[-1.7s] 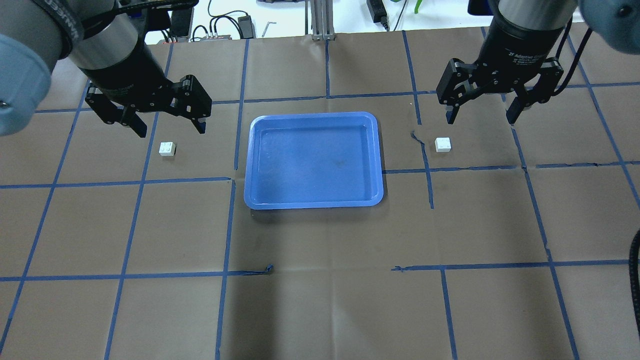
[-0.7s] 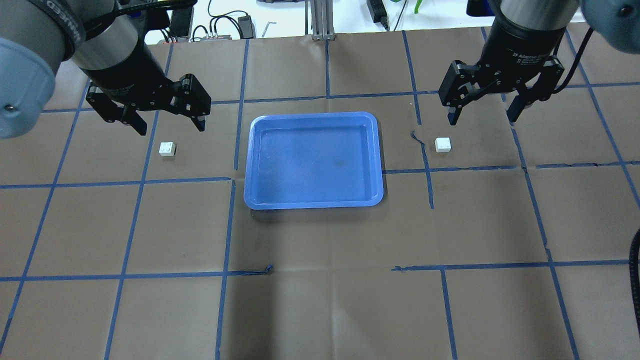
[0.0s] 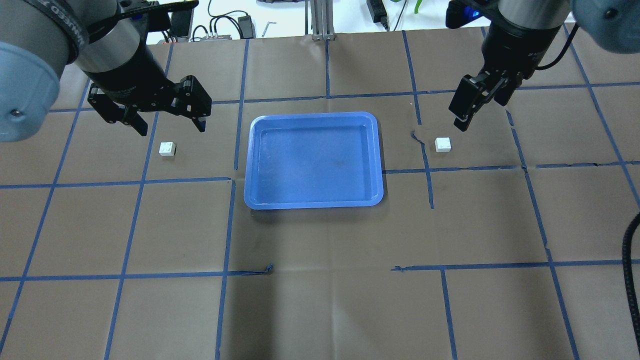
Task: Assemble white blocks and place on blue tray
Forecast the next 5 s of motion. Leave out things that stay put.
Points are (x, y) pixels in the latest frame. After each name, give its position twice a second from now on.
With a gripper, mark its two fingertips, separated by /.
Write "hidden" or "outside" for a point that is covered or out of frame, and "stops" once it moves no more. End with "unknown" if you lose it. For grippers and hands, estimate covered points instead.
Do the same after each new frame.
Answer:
white block: (167, 149) (167, 149) (167, 149) (167, 149) (167, 149) (167, 149) (167, 149) (167, 148) (173, 143) (212, 137) (269, 148)
robot's left gripper: (149, 132)/(201, 127) (148, 135)/(200, 132) (142, 144)/(189, 142) (139, 134)/(179, 130) (140, 136)/(175, 132) (152, 146)/(184, 143) (154, 150)/(182, 149) (161, 150)/(177, 150) (164, 145)/(177, 145) (209, 140)/(221, 141) (267, 152)/(280, 153)
robot's right gripper: (461, 127)/(497, 104) (508, 121)/(512, 84) (541, 106)/(525, 67) (508, 119)/(496, 85) (482, 141)/(476, 108) (467, 158)/(462, 127) (458, 161)/(453, 131) (453, 161)/(448, 132) (450, 160)/(446, 132) (446, 155)/(444, 138) (448, 144)/(447, 133)

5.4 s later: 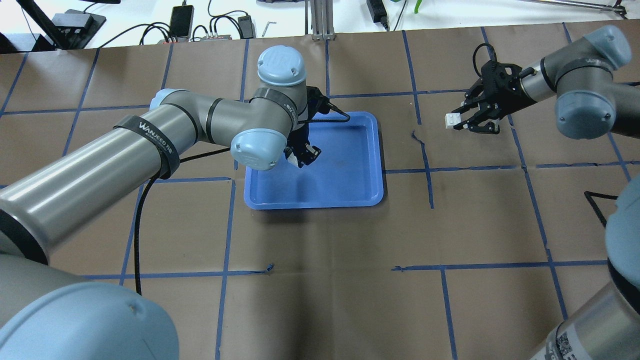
white block: (295, 158) hidden (309, 170) stops
white block: (453, 120) (459, 114) (459, 116) (448, 128) (435, 136) (428, 138) (417, 137) (387, 138) (349, 142) (333, 154) (328, 159)
robot's left gripper: (290, 157)/(300, 163) (296, 160)/(301, 171) (307, 164)/(308, 176) (306, 164)/(307, 176) (307, 166)/(308, 177) (305, 155)/(308, 183) (277, 142)/(281, 171) (239, 133)/(245, 165) (221, 122)/(237, 153) (199, 132)/(234, 158) (190, 114)/(241, 119)
robot's right gripper: (455, 128)/(454, 115) (461, 122)/(460, 109) (462, 124)/(460, 110) (451, 136)/(449, 123) (438, 144)/(437, 130) (433, 146)/(431, 133) (423, 145)/(421, 132) (388, 141)/(388, 128) (349, 147)/(350, 135) (335, 161)/(335, 149) (328, 169)/(329, 157)

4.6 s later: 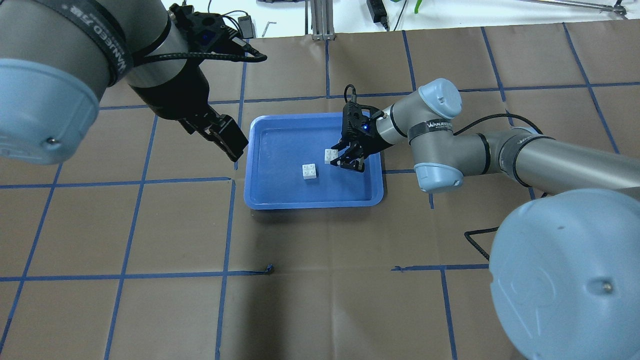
white block: (331, 156) (327, 160) (324, 163) (321, 167) (321, 170) stops
robot's left gripper: (197, 131)/(236, 154) (188, 111)/(240, 113) (169, 114)/(223, 109) (156, 115)/(211, 108) (152, 115)/(207, 108) stops
robot's right gripper: (333, 163)/(334, 151) (327, 170)/(328, 158) (323, 172)/(324, 160) (323, 174)/(324, 162) (323, 176)/(324, 164) stops

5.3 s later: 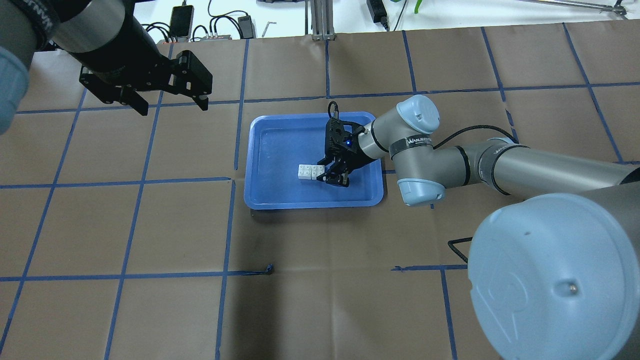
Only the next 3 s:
robot's right gripper: (320, 179)/(320, 165) (320, 177)/(322, 157) (330, 154)/(338, 125) (361, 137)/(378, 109) (396, 112)/(430, 93) (433, 96)/(482, 92) (454, 102)/(511, 102)

